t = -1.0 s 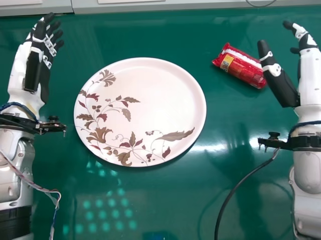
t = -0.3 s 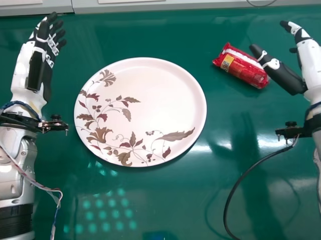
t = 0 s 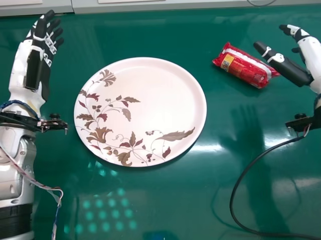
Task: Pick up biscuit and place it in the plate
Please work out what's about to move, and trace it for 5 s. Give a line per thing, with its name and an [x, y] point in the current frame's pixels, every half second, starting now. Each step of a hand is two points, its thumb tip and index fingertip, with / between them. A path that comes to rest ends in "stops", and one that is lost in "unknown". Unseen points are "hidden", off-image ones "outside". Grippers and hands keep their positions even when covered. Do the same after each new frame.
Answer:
red biscuit packet: [243, 66] [243, 66] [242, 64] [243, 64] [244, 64] [244, 64] [242, 62] [249, 54] [245, 47] [222, 32] [169, 47]
left robot hand: [42, 20]/[52, 11] [43, 20]/[52, 11] [46, 20]/[55, 13] [46, 22]/[55, 14] [44, 20]/[54, 13] [43, 20]/[54, 12] [41, 21]/[53, 13] [41, 23]/[54, 15] [39, 23]/[53, 15] [39, 24]/[54, 17] [46, 26]/[59, 21]
right robot hand: [255, 43]/[280, 27] [244, 58]/[265, 49] [226, 67]/[248, 56] [228, 69]/[249, 55] [232, 73]/[255, 57] [232, 77]/[257, 60] [234, 79]/[258, 62] [243, 60]/[263, 52] [241, 54]/[262, 42] [220, 42]/[242, 27] [170, 58]/[189, 40]

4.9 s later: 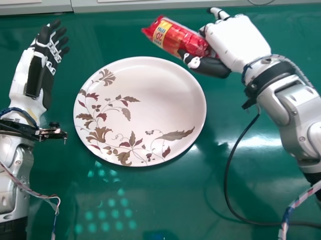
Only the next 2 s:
red biscuit packet: [178, 40] [134, 76] [138, 90] [138, 95] [138, 98]
right robot hand: [179, 51]/[199, 34] [134, 86]/[150, 65] [139, 99]/[155, 80] [176, 71]/[189, 56] [221, 33]/[232, 22]

